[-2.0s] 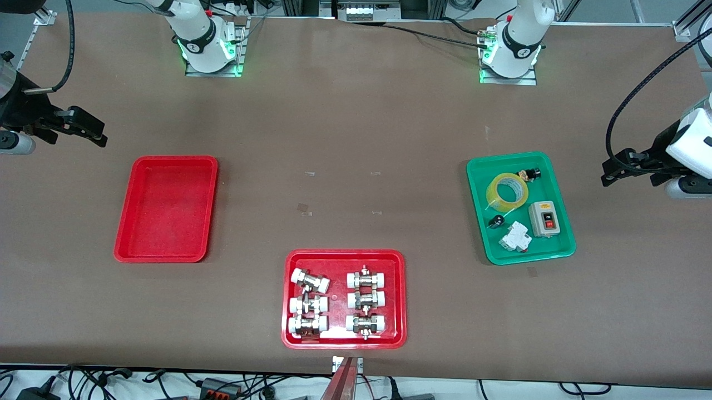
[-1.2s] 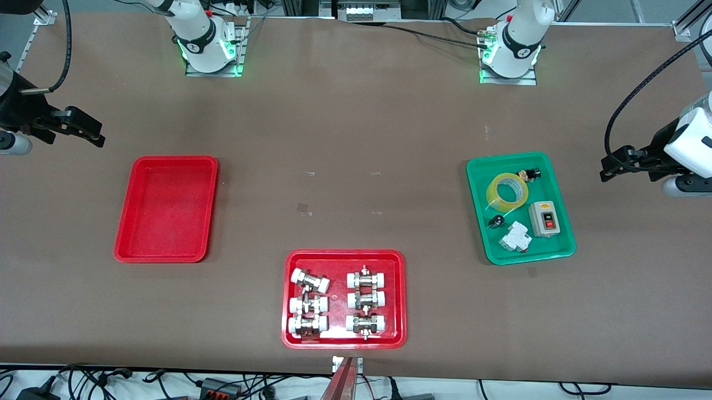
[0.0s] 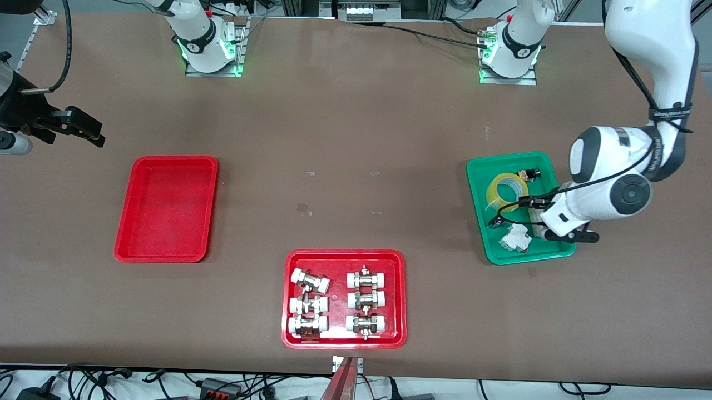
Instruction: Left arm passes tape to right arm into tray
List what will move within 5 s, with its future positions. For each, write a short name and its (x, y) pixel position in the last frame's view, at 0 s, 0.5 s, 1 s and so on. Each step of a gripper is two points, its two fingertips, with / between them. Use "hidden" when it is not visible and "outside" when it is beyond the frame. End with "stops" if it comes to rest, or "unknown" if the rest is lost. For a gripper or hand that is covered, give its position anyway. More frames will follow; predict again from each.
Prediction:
yellow tape roll: (507, 192) (507, 192) (507, 192) (507, 192) (498, 187) (477, 174) (455, 162) (405, 167) (336, 183) (279, 197) (272, 200)
robot's left gripper: (524, 204)/(556, 205) (515, 196)/(545, 194) (511, 191)/(540, 187) (510, 189)/(535, 184) (516, 187)/(522, 185) (525, 189)/(532, 188) (516, 158)/(525, 158) (390, 184)/(398, 183) (326, 202)/(332, 199) (288, 186)/(294, 184) (284, 191)/(291, 190)
robot's right gripper: (55, 140)/(100, 143) (55, 140)/(100, 143) (55, 140)/(100, 143) (55, 139)/(100, 143) (55, 139)/(100, 143) (55, 139)/(100, 143) (54, 137)/(100, 141) (76, 128)/(118, 130) (133, 140)/(163, 137) (178, 176)/(197, 161) (200, 210)/(215, 190)

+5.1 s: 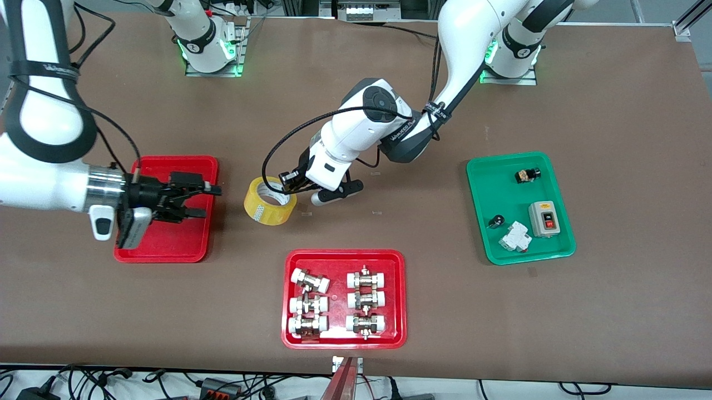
yellow tape roll: (270, 201) (270, 201) (268, 203) (263, 206) (253, 208) (216, 203) (187, 198) (173, 194) (168, 197) stops
robot's left gripper: (284, 192)/(291, 190) (284, 192)/(291, 190) (284, 193)/(291, 191) (283, 193)/(290, 191) (347, 236)/(367, 222) (524, 211)/(555, 189) (592, 189)/(636, 183) (585, 180)/(629, 174) (576, 165)/(620, 160) (579, 165)/(621, 160) (587, 165)/(628, 159)
robot's right gripper: (207, 213)/(221, 192) (240, 218)/(257, 197) (251, 215)/(264, 200) (253, 214)/(263, 202) (237, 218)/(247, 207) (191, 208)/(198, 201) (169, 203)/(174, 198) (160, 199)/(165, 192) (140, 212)/(157, 198) (119, 217)/(145, 201) (94, 177)/(131, 168)

